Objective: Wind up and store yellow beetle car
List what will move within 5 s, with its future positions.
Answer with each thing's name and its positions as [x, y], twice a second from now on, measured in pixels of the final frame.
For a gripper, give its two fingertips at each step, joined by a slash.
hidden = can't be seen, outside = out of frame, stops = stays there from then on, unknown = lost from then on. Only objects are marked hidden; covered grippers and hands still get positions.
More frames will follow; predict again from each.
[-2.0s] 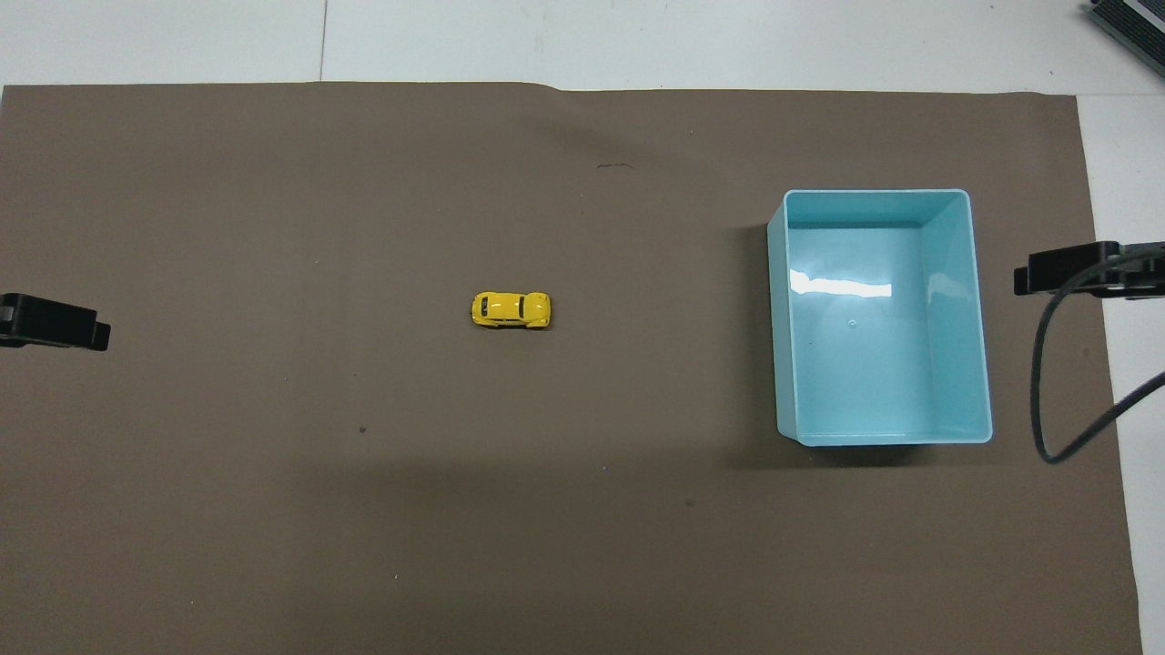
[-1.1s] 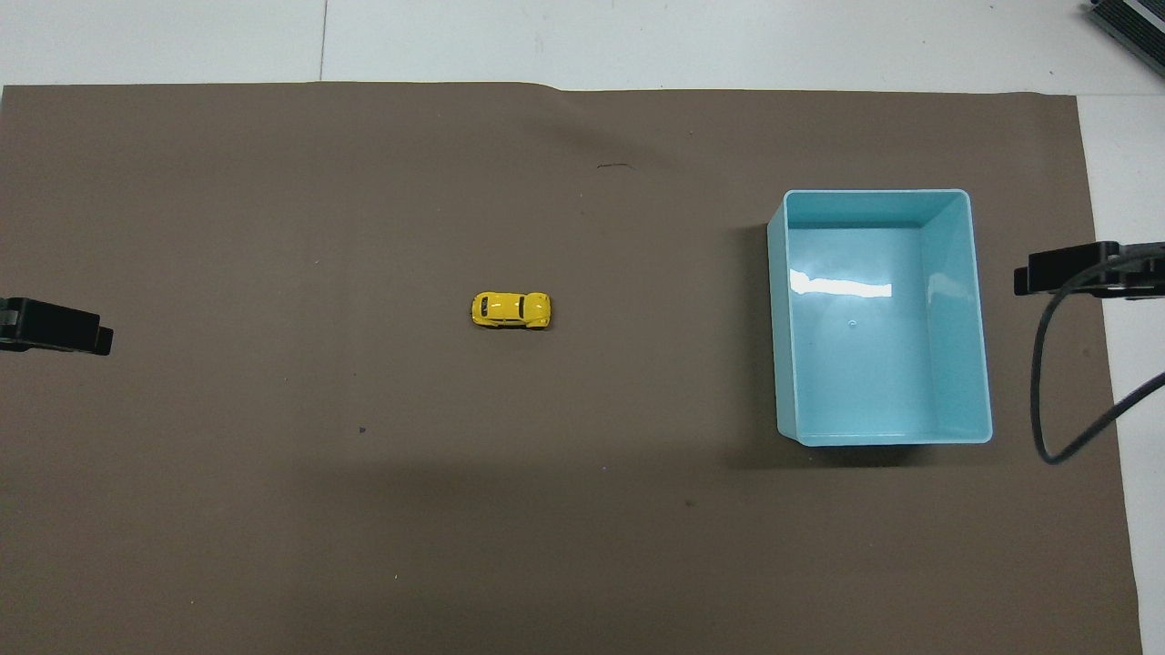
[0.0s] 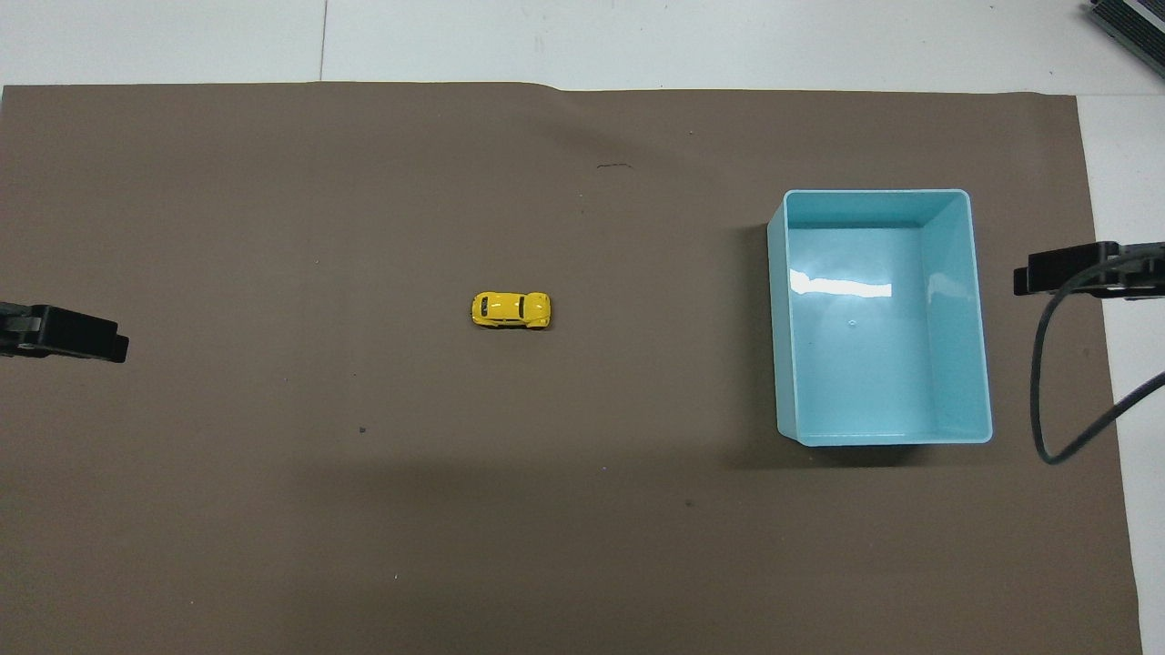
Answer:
robot's left gripper: [111, 348]/[5, 343] [153, 345]/[49, 345] [221, 325]/[122, 336] [252, 290]/[161, 324] [304, 260]/[228, 312] [350, 238]/[303, 313] [362, 216]/[358, 300] [433, 240]/[439, 316] [471, 259]/[476, 329] [506, 277]/[511, 340] [502, 274]/[508, 336]

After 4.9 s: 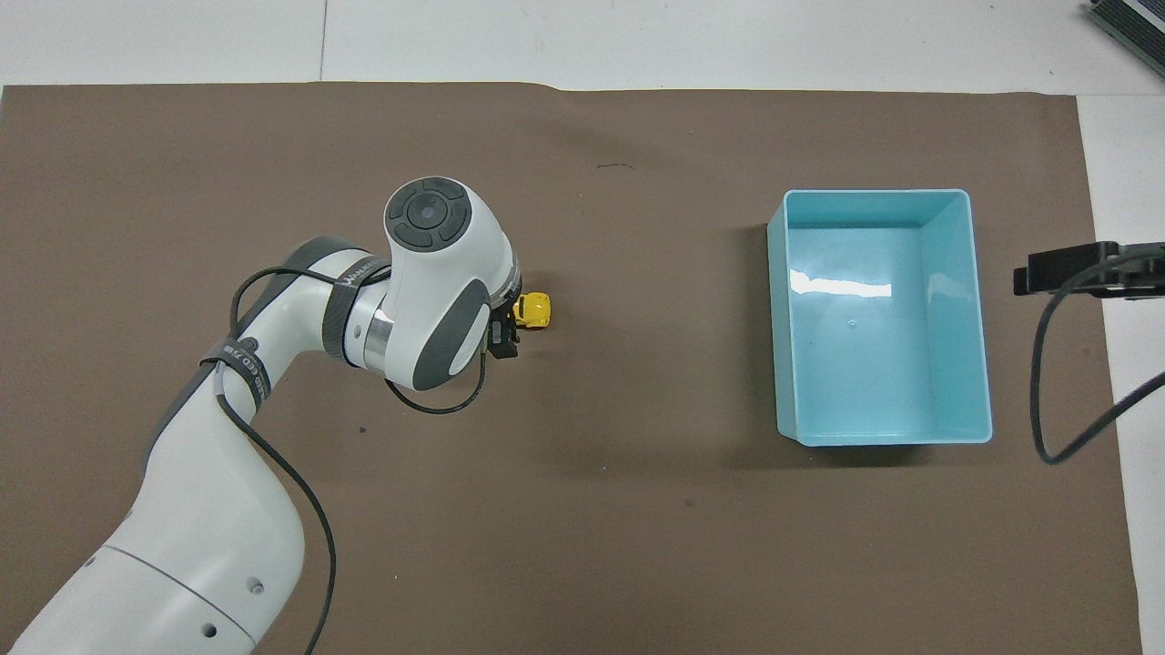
yellow beetle toy car: [512, 309] [512, 309] [512, 309] [510, 308] [510, 307] [496, 307] [466, 304] [435, 303] [414, 302] [426, 301] [571, 293]
robot's left gripper: [503, 274]/[509, 336] [497, 273]/[505, 334] [495, 273]/[504, 333] [499, 291]/[503, 322] [498, 292]/[502, 321] [491, 292]/[495, 321] [454, 289]/[459, 318] [422, 287]/[425, 316] [400, 285]/[401, 314] [386, 274]/[389, 320] [367, 252]/[371, 312]

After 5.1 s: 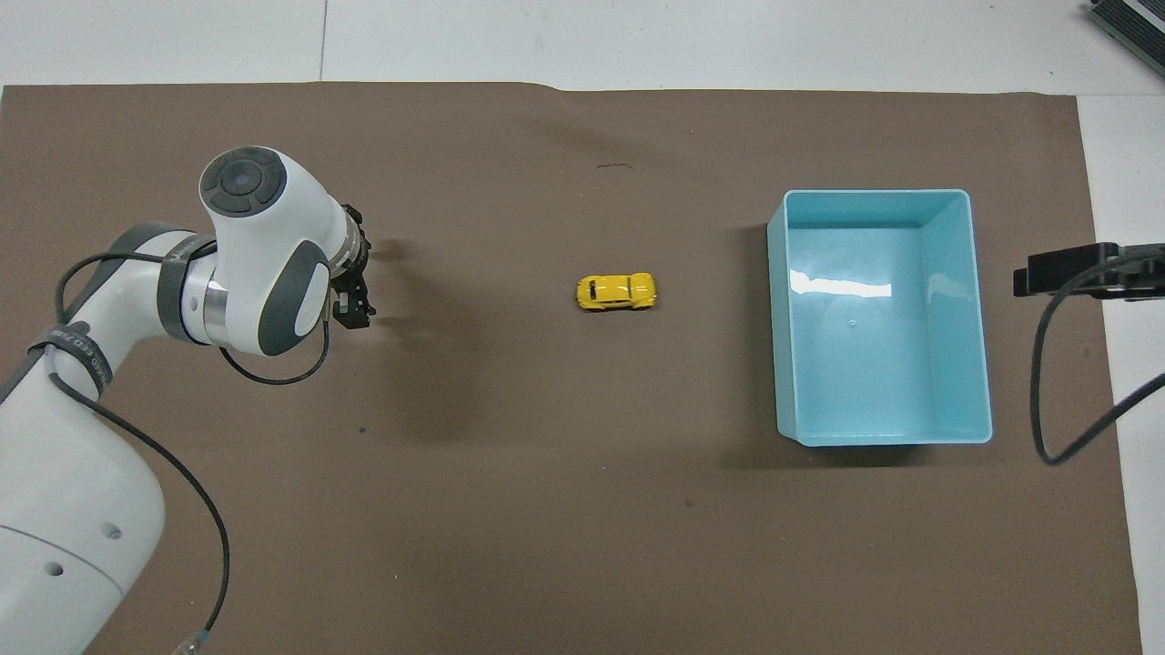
yellow beetle toy car: [617, 291] [723, 282] [735, 284] stops
robot's left gripper: [359, 248]/[365, 308] [360, 247]/[365, 308] [358, 237]/[360, 300] [347, 224]/[336, 291] [322, 206]/[298, 276] [276, 208]/[230, 274] [221, 237]/[149, 286] [172, 276]/[82, 299] [141, 299]/[39, 305] [109, 316]/outside [64, 322]/outside
robot's right gripper: [1128, 286]/[1024, 282] [1128, 286]/[1024, 282] [1128, 286]/[1024, 282] [1127, 287]/[1023, 283] [1101, 290]/[998, 303] [1084, 308]/[983, 330] [1063, 272]/[979, 329] [971, 254]/[911, 327] [917, 254]/[870, 332] [876, 250]/[841, 330] [822, 248]/[802, 326]

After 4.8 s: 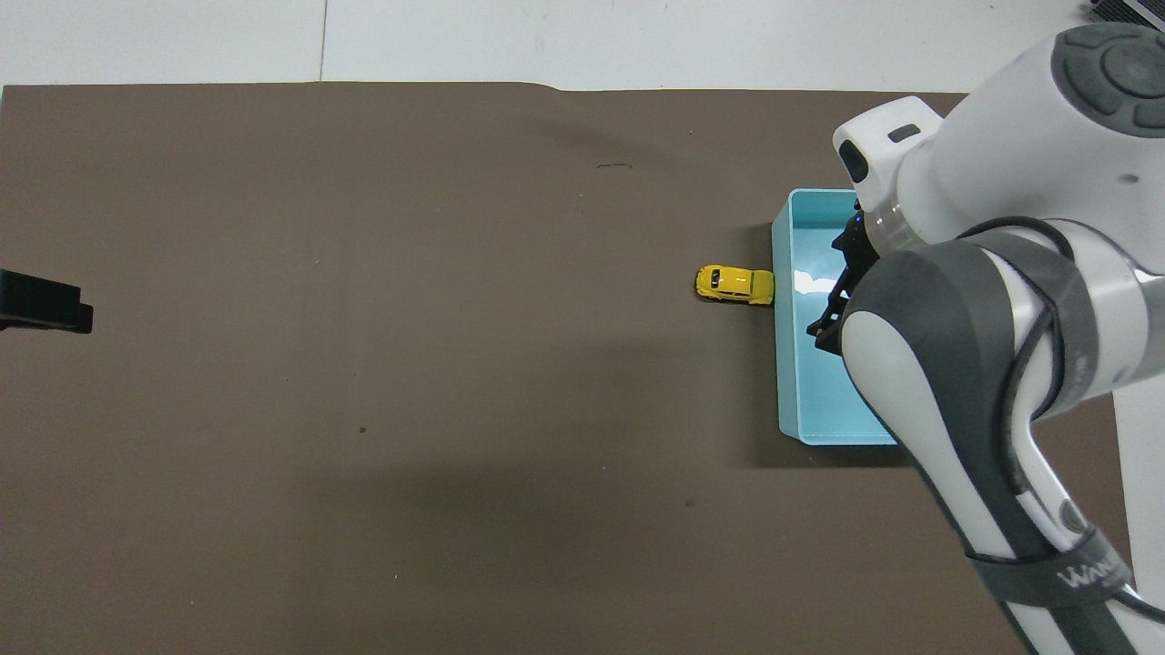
robot's left gripper: [73, 318]/outside [70, 326]/outside [96, 358]/outside [86, 360]/outside [89, 361]/outside [96, 363]/outside [106, 367]/outside [97, 367]/outside stops
robot's right gripper: [840, 250]/[818, 328] [803, 236]/[785, 315] [784, 230]/[775, 305] [765, 234]/[761, 305] [758, 240]/[753, 309] [747, 243]/[743, 309] [745, 243]/[741, 307] [734, 252]/[730, 313] [733, 256]/[730, 316] [733, 262]/[730, 315] [728, 269]/[726, 308]

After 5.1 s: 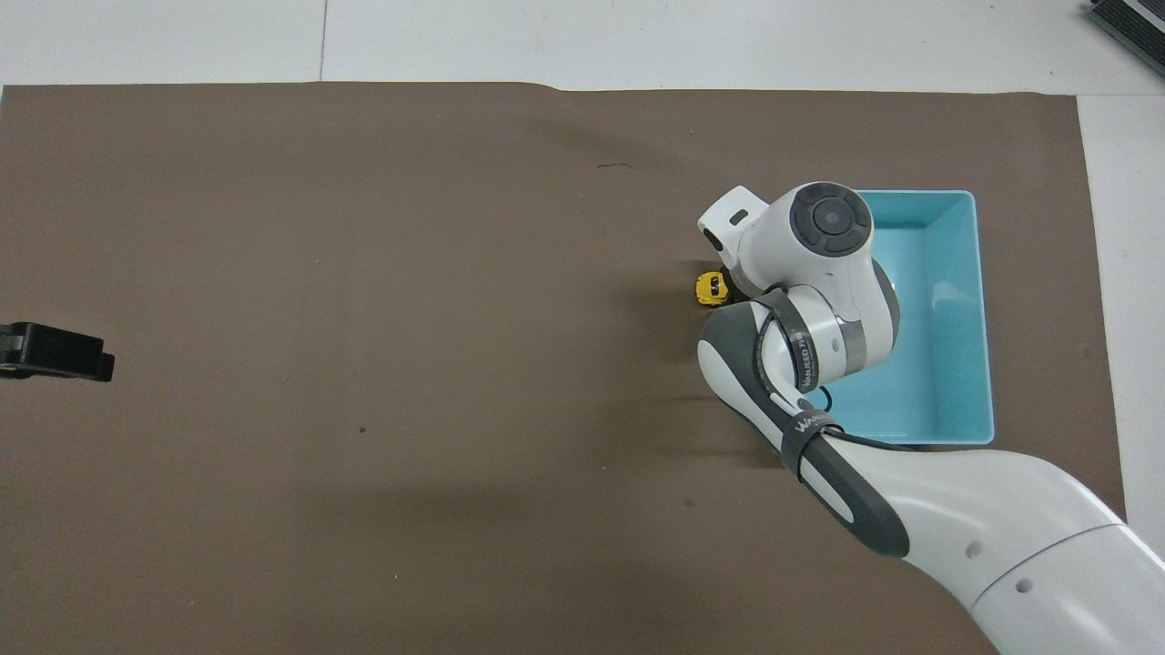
yellow beetle toy car: [735, 287] [731, 283] [725, 275] [728, 268] [735, 263] [770, 266] [828, 280] [851, 307] [873, 325] stops
robot's right gripper: [728, 269]/[726, 308] [726, 270]/[725, 301] [715, 258]/[713, 290] [721, 251]/[718, 285] [727, 246]/[724, 281] [763, 245]/[759, 282] [822, 263]/[822, 298] [843, 296]/[843, 331] [866, 309]/[866, 344] stops

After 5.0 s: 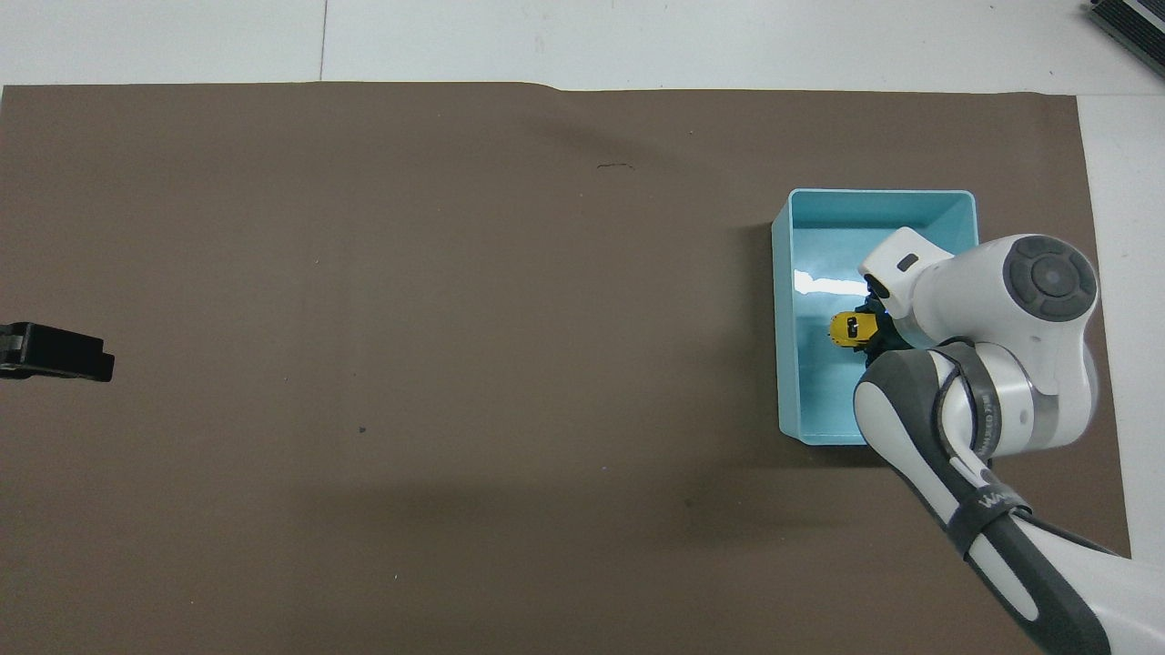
robot's right gripper: [862, 311]/[861, 345] [854, 313]/[853, 346] [854, 303]/[854, 354] [856, 296]/[855, 357] [862, 284]/[860, 349] [869, 273]/[865, 340] [878, 259]/[872, 329] [878, 247]/[867, 318] [906, 248]/[885, 320] [941, 247]/[904, 315] [974, 255]/[916, 311]

